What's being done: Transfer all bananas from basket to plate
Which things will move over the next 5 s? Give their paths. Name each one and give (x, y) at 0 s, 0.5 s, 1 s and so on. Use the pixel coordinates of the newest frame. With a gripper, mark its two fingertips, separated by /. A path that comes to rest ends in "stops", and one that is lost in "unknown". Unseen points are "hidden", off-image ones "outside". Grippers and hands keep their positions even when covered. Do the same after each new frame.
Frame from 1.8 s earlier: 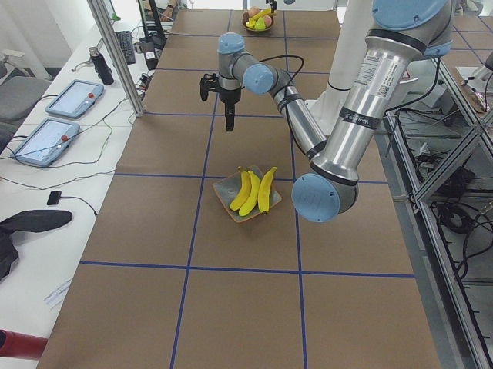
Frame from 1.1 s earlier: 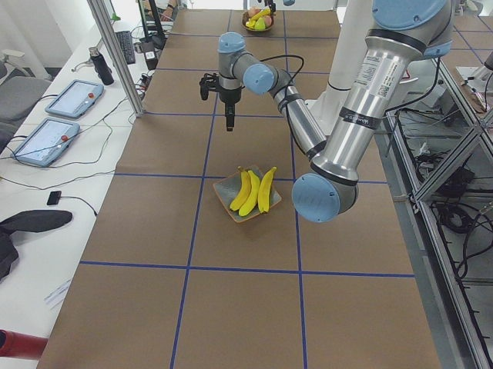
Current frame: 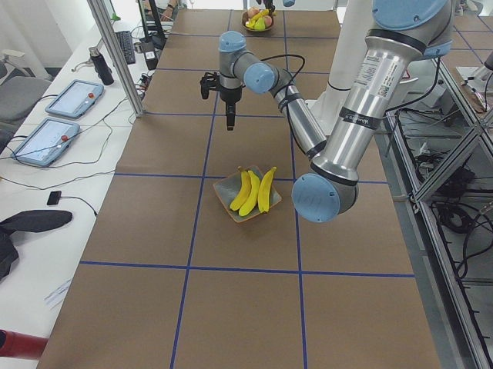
yellow banana: (260, 15) (258, 10) (248, 11) (237, 11) (229, 17) (227, 34) (225, 50) (231, 57) (239, 62) (246, 66) (245, 67)
robot's left gripper: (230, 130)/(230, 113) (230, 129)/(230, 113) (230, 130)/(230, 114) (227, 132)/(229, 116) (221, 134)/(222, 118) (218, 129)/(215, 112) (222, 114)/(218, 97) (225, 102)/(220, 84) (225, 98)/(220, 79) (231, 87)/(225, 68) (240, 80)/(232, 62)
robot's right gripper: (271, 16)/(268, 12) (269, 11)/(266, 7) (263, 4)/outside (250, 6)/(248, 2) (235, 18)/(234, 16) (228, 35)/(228, 34) (231, 54)/(231, 53) (238, 61)/(238, 61) (245, 63)/(244, 64) (251, 64)/(250, 66) (250, 64)/(249, 67)

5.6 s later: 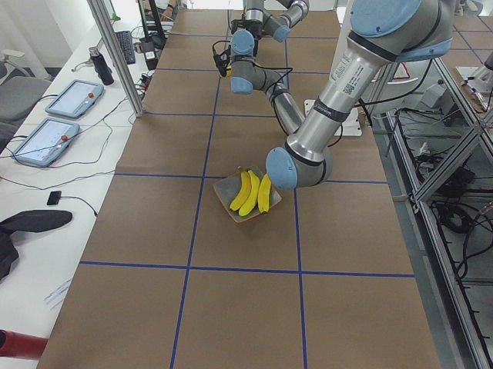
yellow banana: (243, 68) (244, 66) (245, 66) (241, 73) (238, 81) (236, 93) (241, 121) (247, 148) (247, 162) (244, 170) (242, 178)
robot's left gripper: (243, 76)/(235, 57) (245, 75)/(237, 57) (245, 74)/(238, 57) (243, 70)/(239, 62) (243, 71)/(239, 63) (239, 102)/(234, 94) (240, 140)/(233, 134) (248, 168)/(239, 165) (246, 181)/(236, 180) (245, 185)/(235, 184) (244, 187)/(234, 186)
robot's right gripper: (252, 66)/(250, 68) (252, 64)/(251, 67) (253, 63)/(252, 66) (254, 62)/(252, 66) (256, 55)/(252, 63) (251, 54)/(247, 60) (245, 57)/(243, 61) (242, 59)/(241, 63) stops

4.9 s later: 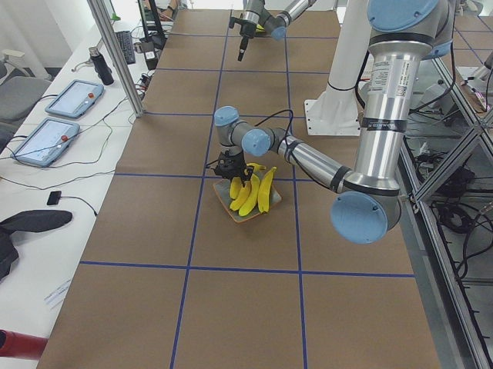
yellow banana: (243, 177) (242, 183) (241, 188) stops
robot's left gripper: (244, 186)/(234, 185) (249, 187)/(229, 185) (248, 183)/(228, 180) (236, 178)/(217, 171) (217, 186)/(204, 172) (203, 195)/(199, 176) (194, 209)/(198, 188) (203, 225)/(208, 201) (206, 229)/(213, 204) (210, 236)/(219, 212) (214, 238)/(222, 213)
robot's right gripper: (240, 58)/(239, 61) (239, 56)/(238, 59) (238, 54)/(237, 57) (231, 44)/(233, 45) (227, 26)/(228, 26) (225, 15)/(225, 12) (232, 9)/(229, 4) (240, 9)/(237, 3) stops

